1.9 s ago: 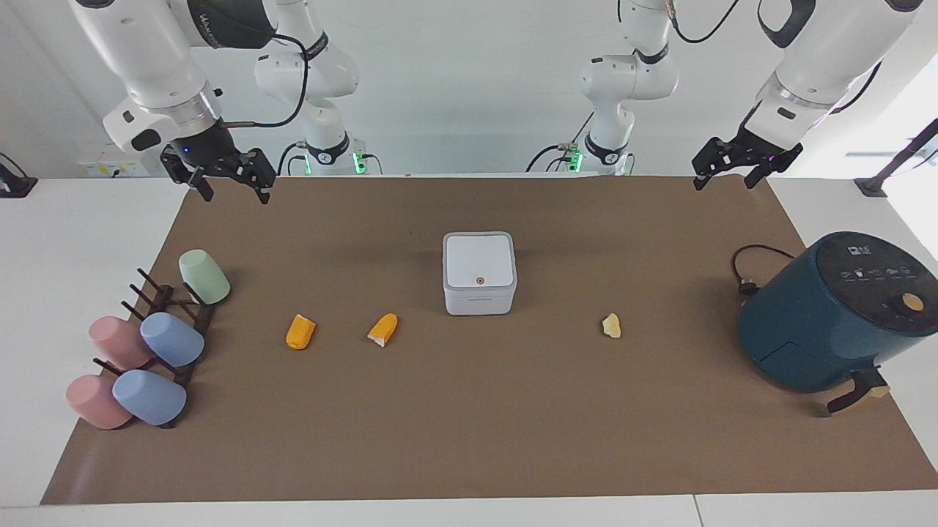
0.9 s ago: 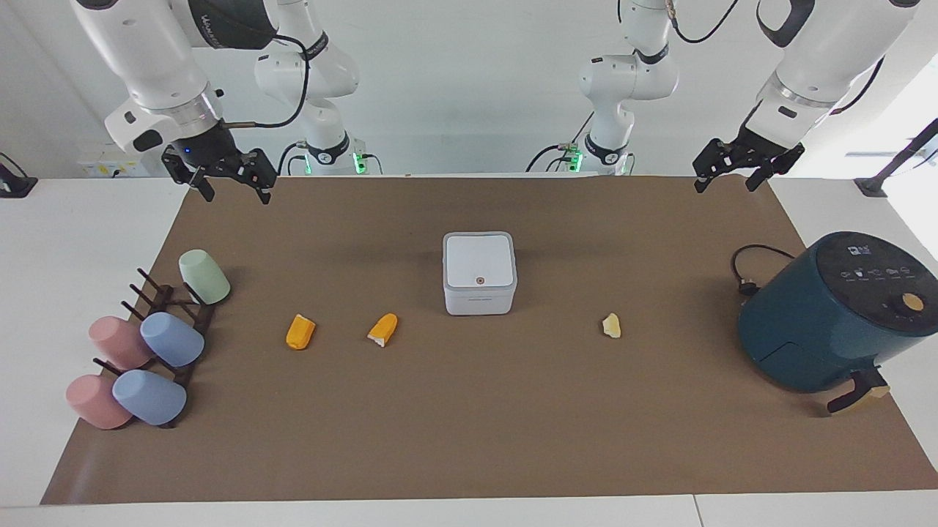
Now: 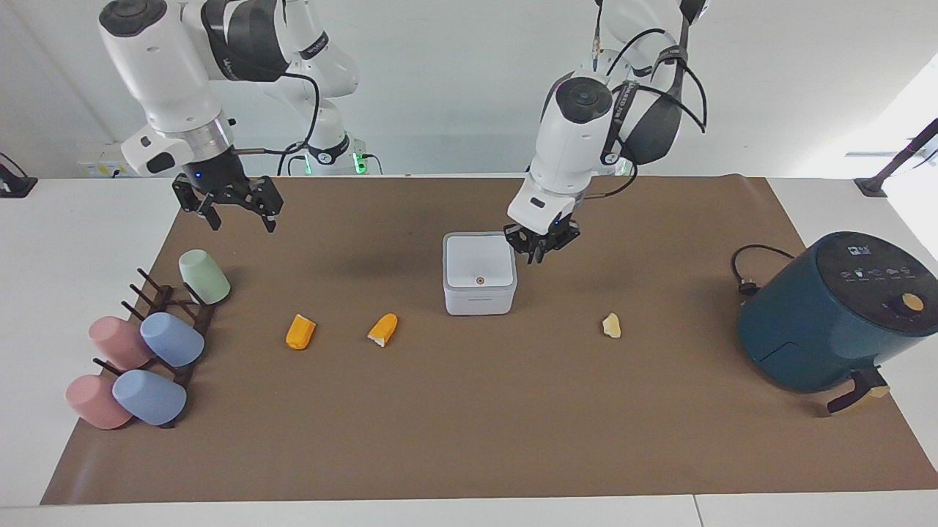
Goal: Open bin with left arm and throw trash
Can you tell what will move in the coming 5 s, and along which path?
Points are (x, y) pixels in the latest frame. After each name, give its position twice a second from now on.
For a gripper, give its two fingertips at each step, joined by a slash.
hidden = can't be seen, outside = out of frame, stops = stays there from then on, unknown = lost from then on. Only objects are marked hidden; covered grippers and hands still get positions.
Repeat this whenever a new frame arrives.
white bin lid: (479, 259) (479, 259) (479, 259) (479, 259) (479, 259) (479, 259) (479, 259) (478, 234) stops
orange food chunk: (300, 332) (300, 332) (300, 333) (299, 334) (298, 335) (302, 332) (297, 308) (313, 276) (392, 259) (451, 260) (461, 270)
robot's left gripper: (529, 261)/(539, 260) (507, 274)/(507, 274) (491, 277)/(491, 277) (484, 280)/(485, 280) (483, 281)/(483, 281) (482, 281)/(483, 281) (482, 281)/(483, 281) (521, 259)/(521, 259) (604, 259)/(604, 259) (602, 286)/(624, 288) (596, 320)/(628, 320)
robot's right gripper: (219, 227)/(270, 229) (235, 278)/(282, 280) (254, 323)/(297, 325) (269, 332)/(311, 333) (281, 333)/(312, 334) (299, 335)/(317, 334) (292, 310)/(310, 310) (300, 274)/(319, 273) (390, 259)/(409, 258) (446, 262)/(464, 261) (449, 258)/(475, 256)

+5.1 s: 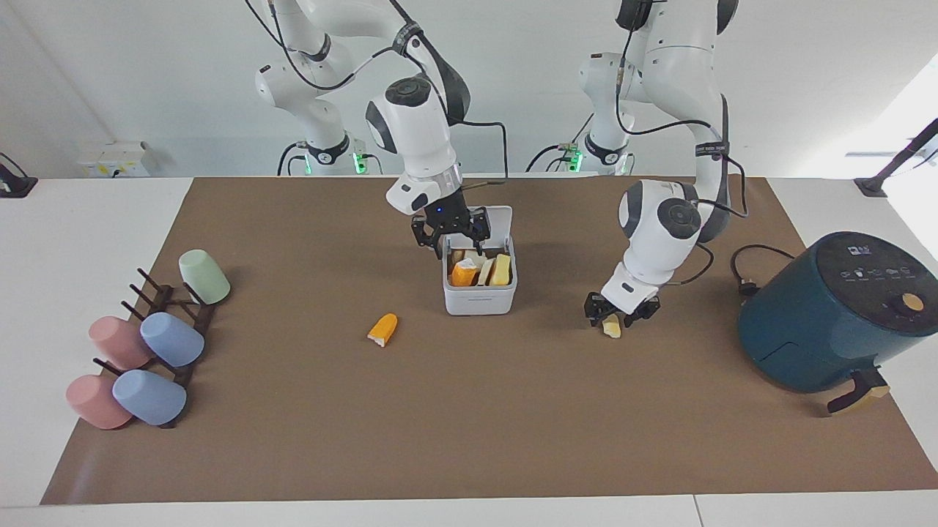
orange piece with white end: (383, 329) (383, 329) (383, 329) (383, 331) (379, 331) (377, 328) (368, 313) (380, 289) (420, 269) (456, 252) (471, 247)
pale yellow food scrap: (611, 325) (614, 327) (614, 328) (584, 299) (509, 270) (494, 267) stops
robot's left gripper: (594, 325)/(626, 326) (604, 331)/(621, 331) (610, 330)/(617, 331) (582, 302)/(590, 302) (499, 272)/(507, 273) (487, 267)/(495, 267) (480, 266)/(497, 268) (475, 254)/(516, 257) (516, 261)/(559, 261) (663, 255)/(707, 255) (711, 198)/(760, 198)
robot's right gripper: (443, 258)/(478, 255) (387, 280)/(431, 279) (345, 318)/(386, 322) (359, 331)/(399, 334) (367, 333)/(393, 335) (375, 333)/(390, 334) (362, 316)/(378, 317) (358, 291)/(376, 293) (401, 277)/(418, 277) (460, 257)/(477, 256) (464, 253)/(481, 252)

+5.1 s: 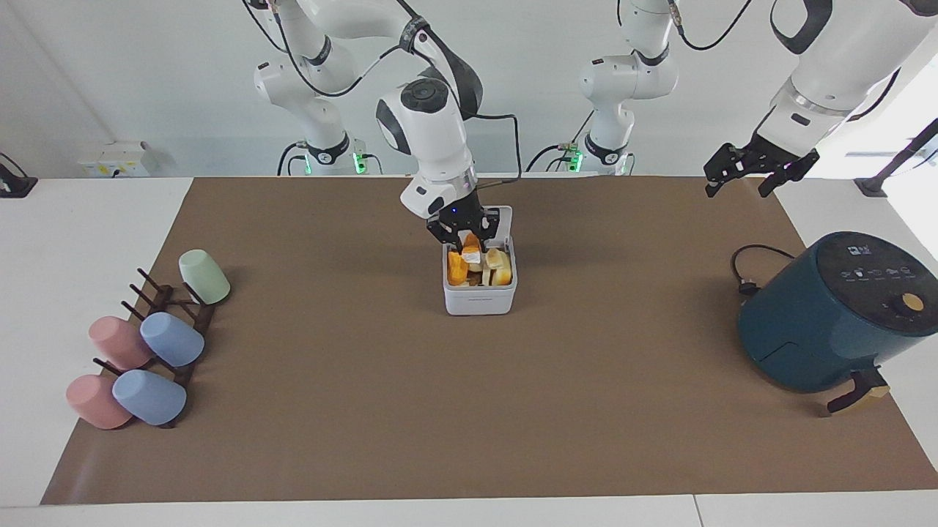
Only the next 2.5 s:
robot's right gripper: (462, 253)/(482, 251) (441, 255)/(484, 252) (365, 279)/(409, 282) (299, 274)/(344, 279) (278, 245)/(325, 251) (235, 219)/(286, 222)

